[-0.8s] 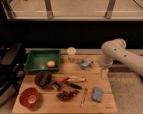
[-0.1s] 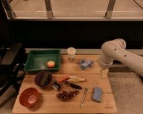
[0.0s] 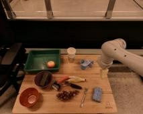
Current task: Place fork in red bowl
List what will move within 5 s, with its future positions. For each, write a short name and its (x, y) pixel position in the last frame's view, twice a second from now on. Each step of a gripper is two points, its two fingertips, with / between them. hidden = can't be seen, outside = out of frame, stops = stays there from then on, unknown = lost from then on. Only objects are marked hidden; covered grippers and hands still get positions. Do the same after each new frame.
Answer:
robot's right gripper: (102, 79)/(95, 64) (102, 79)/(95, 64) (102, 79)/(95, 64) (101, 79)/(94, 65) (94, 84)/(86, 70) (94, 93)/(84, 80) (93, 99)/(81, 86) (93, 99)/(81, 86) (91, 102)/(79, 90) (91, 102)/(79, 91) (91, 103)/(81, 92)

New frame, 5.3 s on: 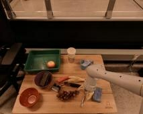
metal fork: (84, 97) (86, 97) (85, 97) (85, 94) (79, 86) (71, 82) (65, 81) (59, 79) (42, 80) (33, 85) (33, 92)
robot's right gripper: (89, 101)/(82, 94) (87, 98)/(86, 97) (86, 98)/(86, 97) (87, 96)/(86, 95) (83, 85)/(82, 84) (68, 81)/(68, 80) (69, 81)/(68, 80) (62, 77)/(61, 77) (45, 77)/(44, 77) (34, 83)/(32, 82) (36, 90)/(33, 89)

